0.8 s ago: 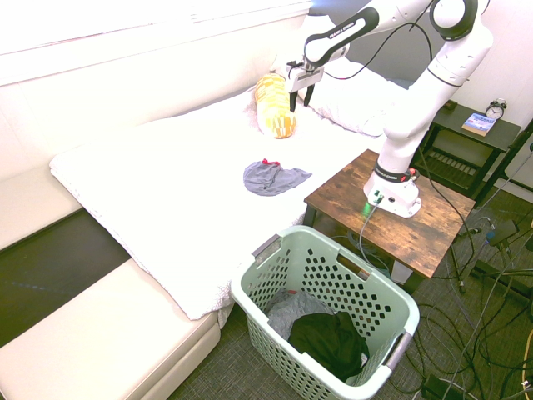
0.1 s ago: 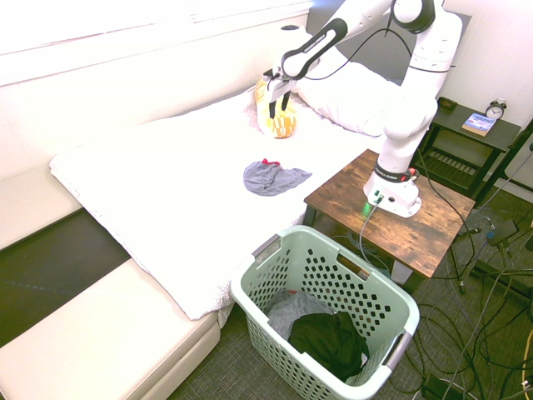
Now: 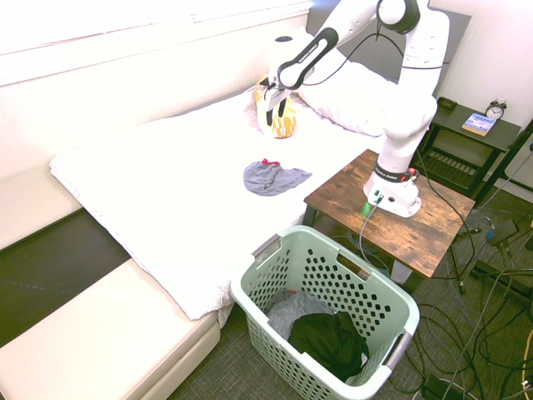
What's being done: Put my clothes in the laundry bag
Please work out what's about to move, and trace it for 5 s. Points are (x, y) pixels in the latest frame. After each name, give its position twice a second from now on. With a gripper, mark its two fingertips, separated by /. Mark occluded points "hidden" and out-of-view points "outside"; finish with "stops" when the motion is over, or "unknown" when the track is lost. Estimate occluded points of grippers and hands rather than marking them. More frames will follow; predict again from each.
gray garment with red trim: (272, 178) (272, 178) (272, 178) (272, 179) (272, 180) (271, 178) (263, 179) (256, 191) (289, 229) (320, 267) (315, 302)
robot gripper: (270, 126)/(280, 117) (260, 157)/(270, 149) (262, 179)/(272, 169) (265, 181)/(274, 171) (269, 181)/(273, 174) (265, 172)/(268, 168) (259, 168)/(261, 164) (261, 178)/(262, 174) (306, 216)/(305, 211) (347, 252)/(343, 246) (346, 261)/(337, 247)

